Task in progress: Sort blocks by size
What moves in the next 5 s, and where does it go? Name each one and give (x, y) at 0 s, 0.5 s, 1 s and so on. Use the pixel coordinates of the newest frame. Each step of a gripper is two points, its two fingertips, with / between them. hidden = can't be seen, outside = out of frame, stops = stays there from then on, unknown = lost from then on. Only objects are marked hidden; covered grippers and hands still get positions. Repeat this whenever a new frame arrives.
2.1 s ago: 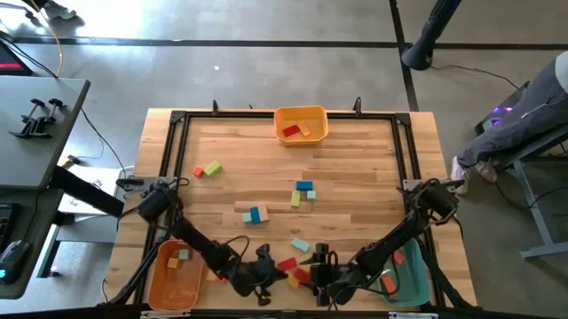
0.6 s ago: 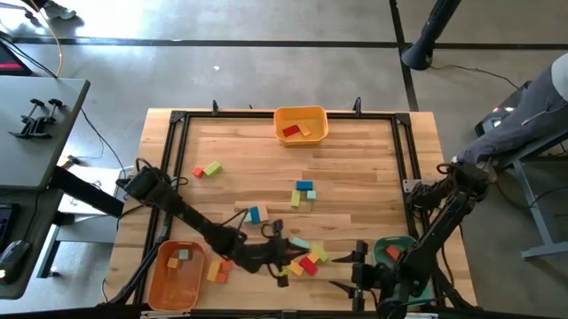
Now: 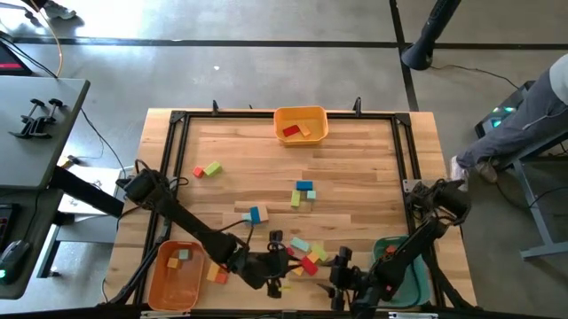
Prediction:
robot's left gripper: (301, 261)/(301, 264) (296, 252)/(297, 255) (294, 267)/(294, 270) (304, 261)/(302, 274) (317, 247)/(318, 259) (320, 241)/(323, 253) (312, 242)/(318, 259) (309, 243)/(316, 259) (307, 244)/(310, 255) (314, 235)/(314, 241) (281, 262)/(280, 269)
robot's right gripper: (315, 282)/(319, 265) (311, 276)/(316, 260) (321, 283)/(323, 265) (324, 286)/(326, 268) (338, 285)/(341, 267) (340, 286)/(342, 268) (345, 290)/(346, 271) (345, 290)/(347, 271) (345, 290)/(347, 271) (344, 290)/(346, 271) (341, 284)/(344, 265)

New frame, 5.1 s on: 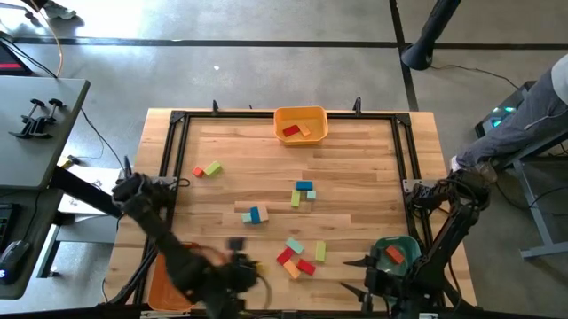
robot's left gripper: (257, 264)/(257, 272) (179, 279)/(183, 285) (178, 271)/(182, 276) (180, 259)/(187, 269) (228, 240)/(232, 252) (273, 218)/(278, 230) (283, 176)/(286, 186) (271, 167)/(277, 177) (283, 163)/(287, 175) (283, 177)/(287, 189) (257, 165)/(266, 172)
robot's right gripper: (339, 282)/(343, 263) (337, 279)/(341, 260) (336, 278)/(339, 259) (335, 277)/(339, 259) (330, 277)/(333, 258) (305, 257)/(305, 240) (307, 216)/(311, 201) (310, 186)/(317, 174) (300, 176)/(307, 162) (305, 187)/(307, 174) (302, 188)/(303, 173)

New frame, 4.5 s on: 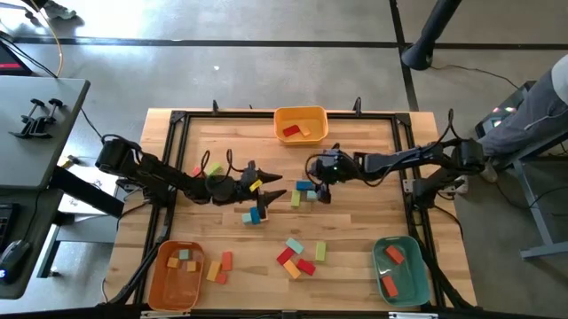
long lime green block: (296, 198) (296, 198) (296, 198) (295, 198) (286, 186) (276, 171) (275, 171) (278, 173) (280, 176) (283, 180) (285, 185)
robot's left gripper: (283, 177)/(287, 189) (257, 165)/(266, 172) (249, 160)/(257, 166) (277, 164)/(282, 173) (259, 159)/(266, 168) (249, 163)/(257, 169) (267, 163)/(278, 173) (274, 168)/(282, 176) (277, 173)/(280, 176) (284, 177)/(285, 182) (287, 182)/(288, 188)
robot's right gripper: (305, 187)/(307, 174) (302, 188)/(303, 173) (302, 200)/(301, 185) (294, 204)/(293, 197) (277, 186)/(277, 185) (293, 160)/(293, 160) (322, 164)/(322, 163) (318, 168)/(318, 168) (317, 170)/(317, 170) (313, 180)/(313, 176) (296, 192)/(294, 178)

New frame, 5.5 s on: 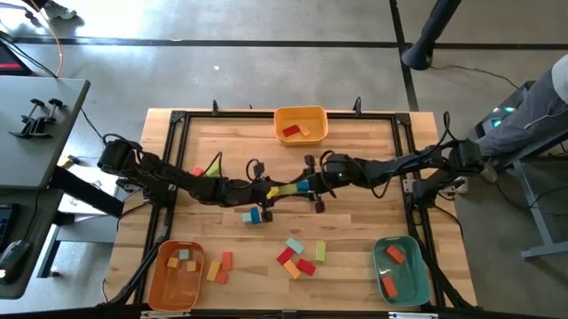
long lime green block: (288, 190) (291, 167) (304, 125) hidden hidden (314, 127) stops
robot's left gripper: (288, 185)/(289, 192) (275, 170)/(279, 179) (261, 163)/(267, 172) (259, 161)/(265, 170) (258, 165)/(264, 173) (265, 175)/(270, 185) (291, 187)/(292, 200) (297, 178)/(299, 189) (292, 178)/(295, 188) (300, 179)/(302, 193) (302, 185)/(302, 190)
robot's right gripper: (290, 195)/(288, 185) (296, 161)/(298, 154) (308, 128)/(311, 123) (306, 125)/(310, 121) (313, 124)/(320, 113) (316, 178)/(316, 163) (323, 207)/(321, 191) (319, 212)/(317, 198) (317, 204)/(318, 190) stops

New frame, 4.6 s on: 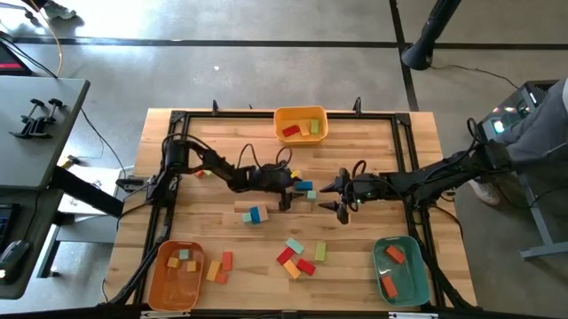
long blue block: (304, 185) (303, 188) (303, 191) (303, 190) (313, 194) (357, 223) (373, 254) (380, 264) (381, 260) stops
robot's left gripper: (302, 181)/(303, 194) (301, 182)/(302, 187) (300, 184)/(300, 189) (302, 188)/(302, 197) (292, 176)/(293, 186) stops
robot's right gripper: (318, 205)/(320, 192) (313, 201)/(315, 187) (308, 196)/(309, 182) (306, 198)/(306, 187) (311, 195)/(312, 188) (370, 234)/(374, 227) (387, 270)/(394, 266) (383, 266)/(389, 262) (386, 263)/(392, 259) (383, 259)/(391, 253) (384, 257)/(394, 249)

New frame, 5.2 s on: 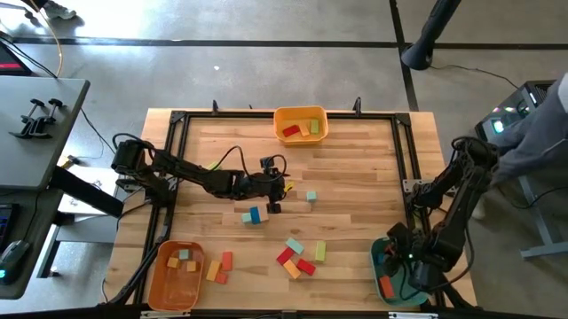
long blue block: (383, 258) hidden hidden (401, 284) hidden hidden hidden (404, 283) stops
robot's right gripper: (382, 256)/(391, 249) (389, 268)/(394, 264) (404, 274)/(408, 272) (407, 279)/(410, 277) (400, 270)/(405, 266) (403, 279)/(411, 273) (402, 279)/(409, 273) (387, 254)/(394, 248) (358, 225)/(364, 217) (333, 209)/(339, 200) (313, 202)/(314, 189)

